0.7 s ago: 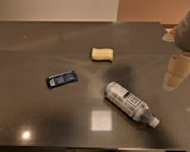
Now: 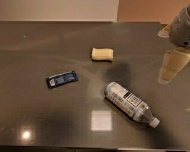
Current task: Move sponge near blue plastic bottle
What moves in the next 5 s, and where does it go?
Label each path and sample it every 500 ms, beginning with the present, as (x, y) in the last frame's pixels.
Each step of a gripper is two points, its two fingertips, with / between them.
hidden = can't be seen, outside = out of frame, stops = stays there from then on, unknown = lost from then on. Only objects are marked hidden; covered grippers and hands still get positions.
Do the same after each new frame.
yellow sponge: (102, 55) (102, 55) (102, 55) (102, 55) (102, 55) (102, 55) (102, 55) (102, 55) (102, 55) (102, 55) (98, 56)
robot gripper: (162, 82)/(159, 35) (152, 75)/(149, 33) (142, 67)/(139, 31) (132, 61)/(129, 30) (123, 61)/(119, 32) (118, 61)/(114, 35) (115, 62)/(111, 37) (113, 63)/(108, 39) (110, 62)/(107, 44) (108, 60)/(106, 50) (105, 59)/(103, 52)

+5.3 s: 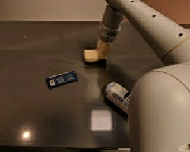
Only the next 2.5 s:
yellow sponge: (95, 56) (97, 61) (103, 65) (110, 69) (115, 72) (114, 71)
robot gripper: (102, 59)/(100, 53) (105, 64)/(102, 57) (112, 68)/(107, 61) (121, 71)/(114, 64) (126, 75)/(119, 66) (125, 74)/(118, 63)

